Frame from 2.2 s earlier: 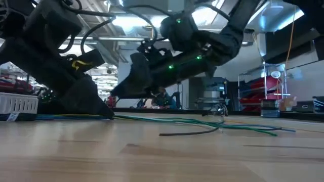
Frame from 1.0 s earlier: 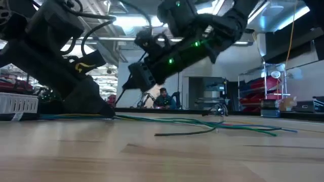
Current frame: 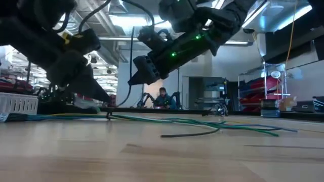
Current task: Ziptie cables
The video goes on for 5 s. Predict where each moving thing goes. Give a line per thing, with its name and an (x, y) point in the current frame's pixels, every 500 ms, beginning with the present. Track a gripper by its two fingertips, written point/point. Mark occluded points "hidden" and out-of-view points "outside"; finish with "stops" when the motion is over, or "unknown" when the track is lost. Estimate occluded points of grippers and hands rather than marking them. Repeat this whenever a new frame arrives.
multicolored cable bundle: (154, 121) (154, 121) (154, 121) (154, 121) (159, 121) (165, 121) (171, 120) (184, 114) (212, 93) (231, 73) (229, 71)
black zip tie: (130, 81) (121, 95) (112, 109) (108, 114) (113, 114) (121, 114) (128, 114) (144, 107) (177, 77) (189, 39) (190, 37)
white slotted wire duct: (18, 105) (18, 105) (18, 105) (18, 105) (16, 105) (12, 106) (10, 106) (24, 106) (70, 108) (103, 109) (109, 110)
left gripper: (110, 102)/(105, 100) (103, 98)/(99, 96) (96, 94)/(93, 92) (60, 95)/(62, 90) outside outside outside outside (36, 114)/(45, 101) (103, 110)/(104, 98) (115, 88)/(119, 85)
right gripper: (128, 84)/(129, 81) (131, 86)/(132, 84) (135, 89)/(134, 86) (117, 104)/(116, 101) (111, 116)/(109, 112) (121, 118)/(118, 114) (128, 120)/(125, 116) (144, 112)/(142, 108) (178, 82)/(175, 79) (189, 44)/(187, 42) (190, 42)/(188, 40)

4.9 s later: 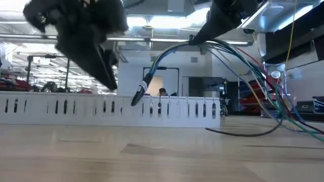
multicolored cable bundle: (232, 72) (220, 68) (215, 66) (208, 65) (186, 71) (157, 81) (139, 91) (139, 100) (139, 108) (139, 115) (139, 115)
black zip tie: (191, 39) (183, 29) (179, 24) (177, 30) (152, 47) (113, 61) (86, 72) (90, 72) (93, 72) (96, 72) (96, 75)
left gripper: (113, 90)/(117, 88) (122, 77)/(127, 73) (132, 75)/(136, 72) (115, 72)/(118, 69) (71, 74)/(75, 71) (16, 77)/(21, 75) (0, 88)/(0, 86) (23, 88)/(24, 85) (46, 87)/(48, 84) (73, 86)/(75, 83) (97, 83)/(99, 79)
right gripper: (192, 44)/(189, 42) (184, 34)/(181, 32) (180, 30)/(177, 28) (178, 35)/(175, 33) (152, 53)/(149, 50) (114, 68)/(111, 64) (88, 79)/(85, 75) (122, 73)/(120, 68) (157, 66)/(155, 61) (187, 66)/(185, 62) (229, 94)/(225, 91)

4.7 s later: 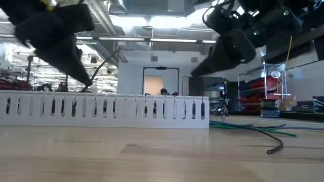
left gripper: (90, 85)/(92, 82) (102, 81)/(104, 77) (104, 80)/(107, 76) (104, 80)/(107, 76) (103, 80)/(106, 77) (102, 81)/(104, 77) (104, 78)/(107, 75) (106, 75)/(109, 72) stops
right gripper: (193, 76)/(191, 73) (253, 106)/(249, 102) (243, 118)/(239, 114) (235, 119)/(231, 115) (234, 121)/(231, 117) (234, 122)/(231, 119) (234, 117)/(231, 115) (234, 111)/(230, 110) (233, 110)/(228, 109) (231, 117)/(226, 115) (228, 122)/(225, 119)

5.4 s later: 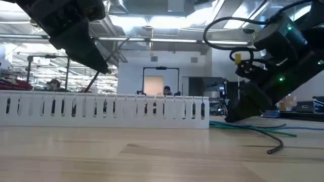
multicolored cable bundle: (139, 115) (139, 115) (139, 115) (139, 115) (139, 115) (139, 115) (141, 116) (145, 116) (143, 116) (136, 116) (131, 116)
black zip tie: (99, 72) (103, 64) (111, 67) (119, 71) (124, 72) (125, 77) (126, 85) (131, 88) (133, 89) (134, 89) (136, 88)
long white duct cover: (278, 123) (273, 121) (268, 112) (263, 103) (262, 102) (262, 102) (262, 102) (262, 101) (261, 102) (261, 104) (257, 103)
left gripper: (105, 74)/(110, 72) (111, 63)/(114, 60) (138, 73)/(141, 69) (165, 83)/(168, 77) (171, 86)/(174, 77) (172, 93)/(175, 84) (186, 101)/(188, 95) (198, 106)/(198, 100) (198, 108)/(198, 102) (190, 108)/(190, 102) (183, 109)/(183, 103)
right gripper: (228, 122)/(225, 119) (226, 122)/(223, 119) (223, 111)/(220, 107) (220, 100)/(218, 96) (219, 98)/(217, 94) (219, 98)/(217, 94) (219, 98)/(217, 94) (219, 97)/(217, 93) (222, 99)/(217, 94) (228, 103)/(217, 96) (227, 102)/(213, 93)

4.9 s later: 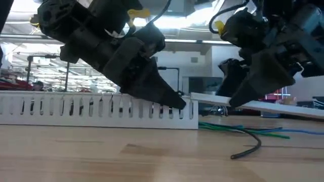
black zip tie: (134, 90) (136, 87) (136, 86) (136, 86) (135, 88) (128, 80) (126, 80) (127, 83) (130, 82) stops
long white duct cover: (260, 106) (254, 104) (254, 102) (254, 103) (252, 107) (248, 106) (247, 105) (245, 105) (239, 102) (234, 100) (232, 100)
left gripper: (183, 109)/(183, 103) (182, 109)/(182, 103) (182, 109)/(183, 103) (182, 109)/(183, 103) (180, 111)/(181, 105) (161, 104)/(160, 100) (148, 112)/(147, 103) (145, 122)/(145, 108) (150, 119)/(150, 106) (151, 120)/(150, 107) (147, 122)/(147, 108)
right gripper: (232, 106)/(216, 98) (219, 103)/(208, 94) (222, 101)/(210, 93) (221, 104)/(209, 95) (216, 107)/(205, 98) (210, 107)/(200, 98) (208, 106)/(199, 97) (203, 106)/(195, 97) (189, 100)/(184, 91) (179, 100)/(176, 91) (175, 102)/(174, 93)

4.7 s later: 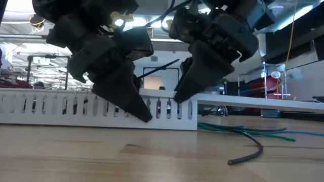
multicolored cable bundle: (130, 115) (129, 115) (131, 113) (132, 111) (130, 113) (128, 114) (127, 115) (131, 113) (133, 113) (136, 110) (135, 113)
black zip tie: (130, 82) (130, 82) (131, 82) (131, 82) (129, 83) (126, 83) (125, 83) (129, 82) (131, 82) (133, 80) (121, 76)
long white duct cover: (233, 101) (232, 100) (233, 98) (233, 96) (231, 97) (229, 97) (228, 97) (230, 96) (230, 96) (233, 93) (231, 96)
left gripper: (148, 122)/(148, 108) (147, 122)/(146, 108) (151, 119)/(150, 106) (154, 117)/(153, 105) (150, 119)/(149, 106) (146, 120)/(145, 107) (144, 122)/(143, 108) (150, 120)/(149, 107) (152, 120)/(151, 107) (156, 116)/(154, 103) (151, 102)/(150, 95)
right gripper: (177, 102)/(175, 93) (174, 103)/(173, 93) (177, 100)/(176, 91) (177, 99)/(175, 90) (162, 100)/(161, 92) (147, 100)/(147, 93) (138, 99)/(138, 92) (151, 87)/(149, 83) (165, 70)/(162, 67) (162, 80)/(161, 77) (162, 85)/(160, 81)

